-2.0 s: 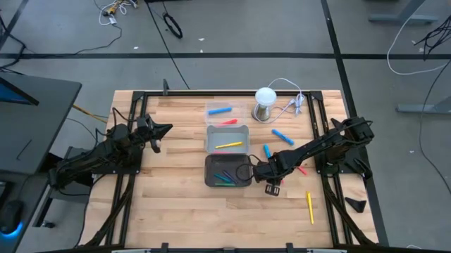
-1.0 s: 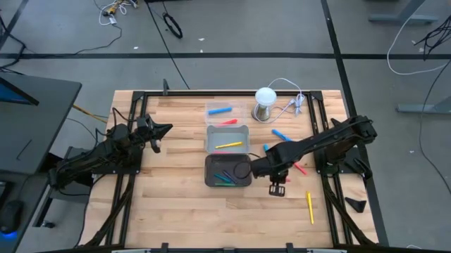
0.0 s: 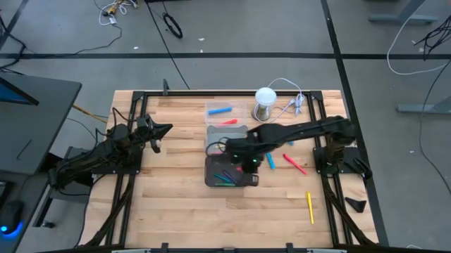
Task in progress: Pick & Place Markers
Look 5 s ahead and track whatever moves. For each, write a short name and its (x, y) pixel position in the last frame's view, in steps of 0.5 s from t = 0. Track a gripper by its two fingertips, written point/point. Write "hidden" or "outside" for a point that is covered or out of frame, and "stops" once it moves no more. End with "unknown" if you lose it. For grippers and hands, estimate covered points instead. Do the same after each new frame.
short pink marker: (246, 169) (239, 165) (236, 166) (234, 169) stops
robot's right gripper: (246, 172)/(246, 171) (234, 165)/(234, 164) (231, 167)/(231, 167) (231, 172)/(231, 169) (230, 174)/(231, 168) (232, 173)/(233, 167) (237, 168)/(238, 162) (254, 166)/(256, 161) (271, 167)/(273, 161) (280, 163)/(283, 158) (289, 161)/(294, 153)

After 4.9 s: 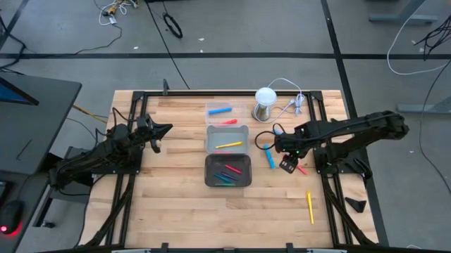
long pink marker: (295, 164) (295, 164) (295, 164) (295, 164) (295, 164) (295, 164) (295, 164) (294, 164) (293, 160) (294, 153) (289, 148)
robot's right gripper: (288, 162)/(293, 155) (294, 161)/(300, 154) (297, 162)/(303, 155) (294, 163)/(300, 156) (295, 167)/(300, 159) (292, 167)/(297, 160) (295, 169)/(298, 165) (295, 167)/(296, 167) (294, 164)/(294, 164) (296, 156)/(297, 156) (294, 152)/(294, 152)

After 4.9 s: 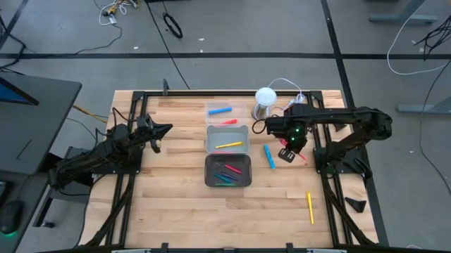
long pink marker: (293, 150) (271, 143) (242, 137) (237, 137) (231, 137) (228, 137) stops
robot's right gripper: (296, 153)/(296, 153) (275, 146)/(275, 146) (246, 140)/(246, 140) (242, 135)/(242, 135) (234, 138)/(234, 137) (230, 142)/(230, 142) (231, 145)/(231, 140) (231, 144)/(231, 136) (229, 138)/(230, 130) (239, 141)/(242, 134) (257, 152)/(263, 147)

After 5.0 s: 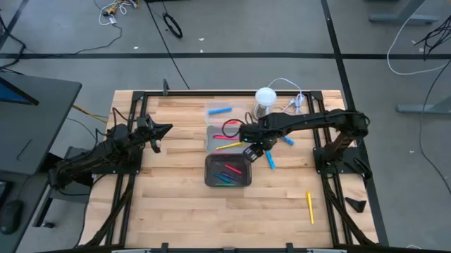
long yellow marker: (310, 207) (310, 207) (310, 207) (310, 207) (310, 207) (310, 207) (306, 207) (301, 207) (298, 204) (297, 198) (296, 191)
robot's right gripper: (257, 152)/(263, 147) (273, 168)/(281, 165) (284, 181)/(292, 178) (298, 192)/(306, 190) (305, 204)/(313, 202) (308, 208)/(316, 205) (305, 211)/(313, 208) (295, 210)/(302, 209) (296, 208)/(298, 208) (296, 200)/(296, 200) (294, 192)/(295, 192)

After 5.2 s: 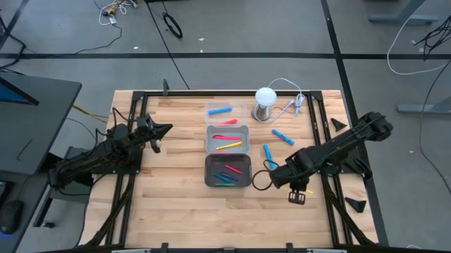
long yellow marker: (297, 188) (285, 177) (256, 159) (236, 146) (234, 145) (231, 144) stops
robot's right gripper: (298, 189)/(298, 189) (288, 178)/(288, 177) (257, 159)/(257, 159) (234, 144)/(234, 143) (231, 142)/(231, 141) (232, 145)/(232, 144) (231, 143)/(231, 138) (229, 137)/(230, 131) (225, 134)/(229, 129) (223, 133)/(228, 129) (232, 135)/(237, 132)

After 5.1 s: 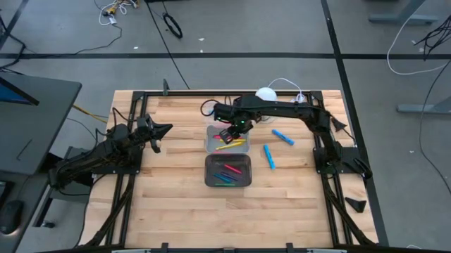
thick blue marker: (269, 157) (269, 157) (269, 157) (269, 157) (269, 157) (269, 157) (269, 157) (270, 153) (271, 148) (267, 142) (262, 138)
robot's right gripper: (236, 136)/(241, 132) (252, 138)/(258, 135) (266, 146)/(272, 144) (265, 151)/(271, 150) (267, 158)/(273, 156) (267, 161)/(273, 160) (268, 160)/(270, 160) (270, 157)/(272, 156) (270, 151)/(272, 149) (272, 148)/(273, 146) (255, 137)/(256, 135)

